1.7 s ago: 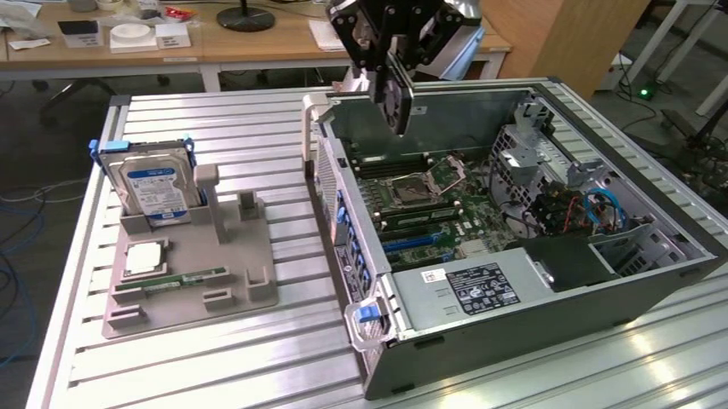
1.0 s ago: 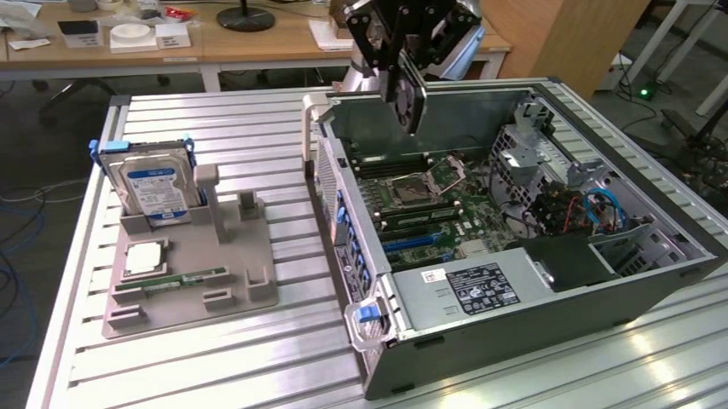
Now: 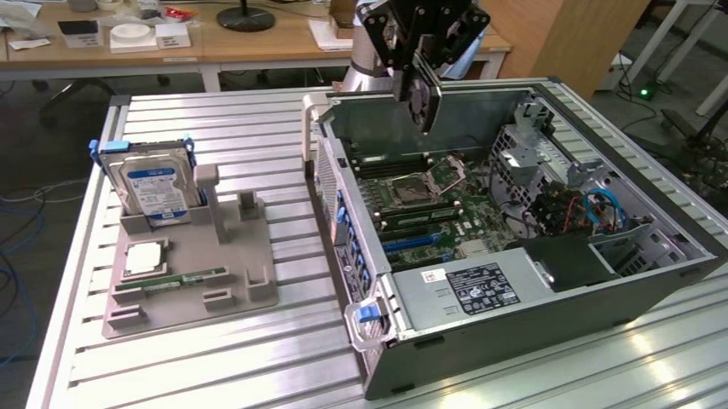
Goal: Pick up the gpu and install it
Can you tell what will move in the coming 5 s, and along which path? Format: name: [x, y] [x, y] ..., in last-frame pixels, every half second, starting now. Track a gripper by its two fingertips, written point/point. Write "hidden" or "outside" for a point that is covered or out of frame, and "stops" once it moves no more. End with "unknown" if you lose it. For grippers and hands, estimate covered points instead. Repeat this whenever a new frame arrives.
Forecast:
graphics card: [416, 84] [423, 83] [428, 83] [435, 83] [442, 83] [450, 82] [458, 81] [465, 81] [472, 80] [479, 80] [486, 80]
gripper: [414, 95]/[399, 96] [421, 95]/[406, 96] [427, 94]/[412, 95] [432, 94]/[417, 95] [438, 94]/[423, 95] [446, 93]/[431, 94] [454, 93]/[440, 94] [463, 92]/[449, 93] [470, 92]/[456, 93] [476, 91]/[462, 92] [482, 91]/[468, 92]

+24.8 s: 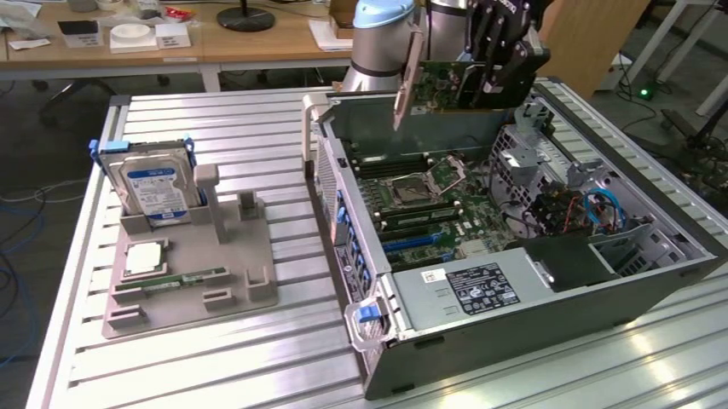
graphics card: [468, 84] [468, 86] [469, 88] [469, 90] [470, 92] [469, 96] [468, 100] [467, 105] stops
gripper: [472, 96]/[478, 105] [473, 98]/[480, 107] [473, 100]/[480, 109] [474, 100]/[481, 109] [474, 102]/[481, 111] [472, 107]/[479, 116] [471, 112]/[477, 121] [470, 117]/[475, 126] stops

